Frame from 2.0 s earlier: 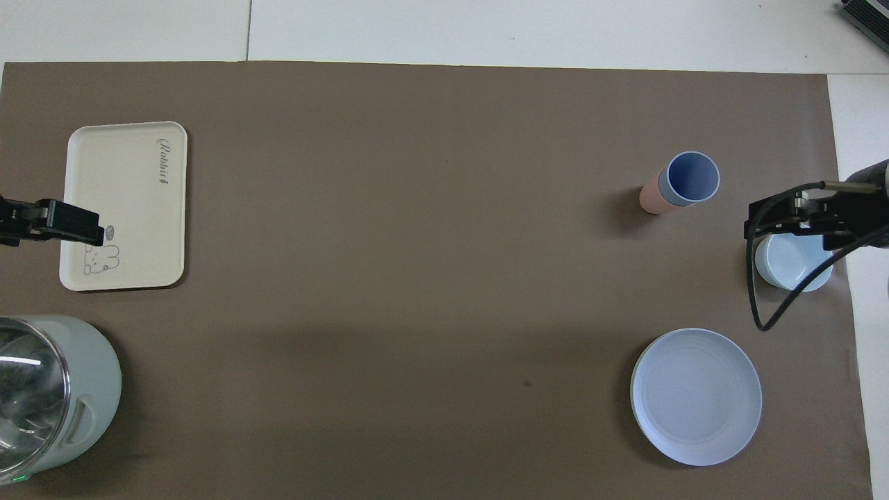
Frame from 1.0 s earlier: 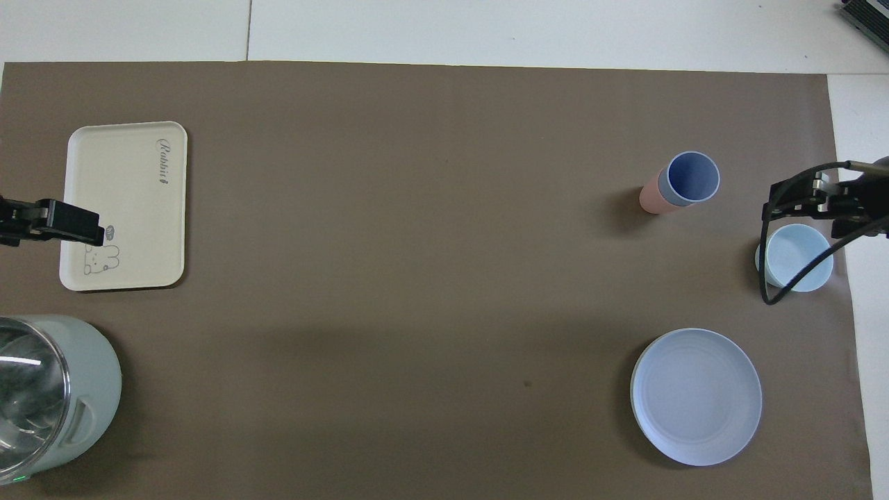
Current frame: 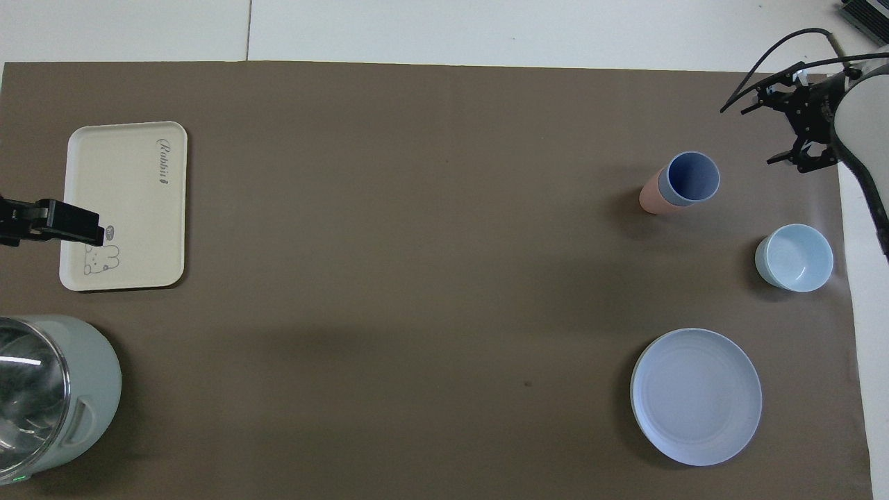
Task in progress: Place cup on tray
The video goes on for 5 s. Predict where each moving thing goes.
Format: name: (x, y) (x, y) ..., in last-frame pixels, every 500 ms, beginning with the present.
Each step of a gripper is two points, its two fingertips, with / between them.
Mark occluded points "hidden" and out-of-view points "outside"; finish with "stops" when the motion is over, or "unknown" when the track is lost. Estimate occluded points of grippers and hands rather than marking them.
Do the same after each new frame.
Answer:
blue cup: (682, 182) (682, 182) (682, 182) (681, 185) (669, 193) (645, 197) (557, 213) (500, 226) (460, 212) stops
pink cup: (672, 189) (672, 189) (672, 189) (671, 192) (655, 199) (628, 203) (556, 217) (510, 230) (472, 218) stops
robot's left gripper: (95, 237)/(16, 238) (95, 237)/(16, 238) (95, 237)/(16, 238) (95, 237)/(16, 238) (95, 237)/(16, 238) (95, 237)/(16, 238) (95, 237)/(16, 238) (95, 238)/(16, 239) (160, 235)/(88, 238) (314, 207)/(248, 230) (405, 180)/(348, 215)
robot's right gripper: (766, 157)/(743, 112) (717, 183)/(702, 140) (688, 210)/(673, 168) (675, 216)/(663, 172) (648, 223)/(639, 185) (593, 232)/(577, 189) (555, 256)/(537, 209) (526, 264)/(510, 212) (486, 255)/(479, 201) stops

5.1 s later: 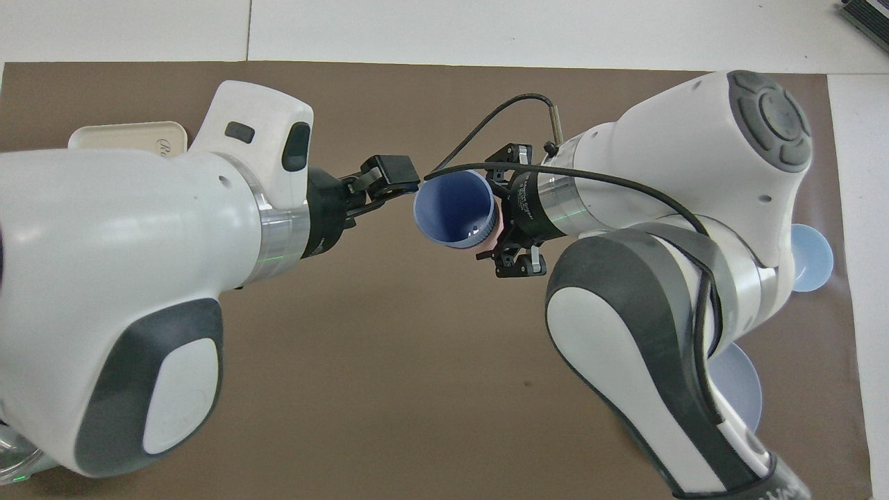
blue cup: (457, 210) (454, 211) (454, 211) (452, 212) (442, 203) (407, 182) (257, 152) (78, 183) (104, 209) (112, 218) (111, 218)
pink cup: (469, 217) (467, 218) (467, 218) (466, 218) (465, 218) (466, 216) (488, 207) (616, 188) (652, 175) (667, 180) (669, 186)
robot's left gripper: (415, 179)/(360, 213) (431, 188)/(385, 216) (433, 191)/(388, 218) (435, 204)/(405, 221) (420, 211)/(415, 213) (359, 187)/(356, 190) (119, 148)/(115, 151) (30, 194)/(27, 195) (71, 215)/(68, 216) (91, 209)/(70, 216) (55, 202)/outside
robot's right gripper: (482, 252)/(476, 198) (480, 253)/(474, 199) (480, 253)/(474, 199) (480, 253)/(474, 199) (482, 250)/(477, 196) (481, 250)/(475, 196) (537, 228)/(530, 175) (611, 215)/(608, 170) (645, 197)/(648, 156) (664, 205)/(669, 167) (657, 213)/(661, 175)

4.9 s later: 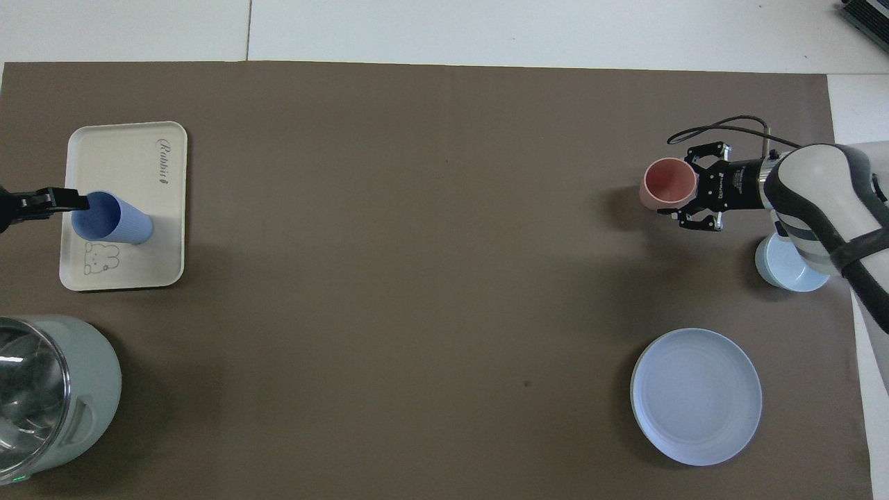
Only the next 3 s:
robot's left gripper: (47, 200)/outside (155, 225)/(91, 214) (160, 228)/(89, 224) (120, 241)/(42, 237) (107, 238)/(28, 236) (106, 239)/(28, 236) (98, 238)/(20, 237)
robot's right gripper: (657, 213)/(661, 175) (670, 221)/(671, 175) (720, 217)/(704, 174) (786, 218)/(742, 193) (791, 242)/(728, 233) (784, 233)/(712, 232) (832, 231)/(751, 228)

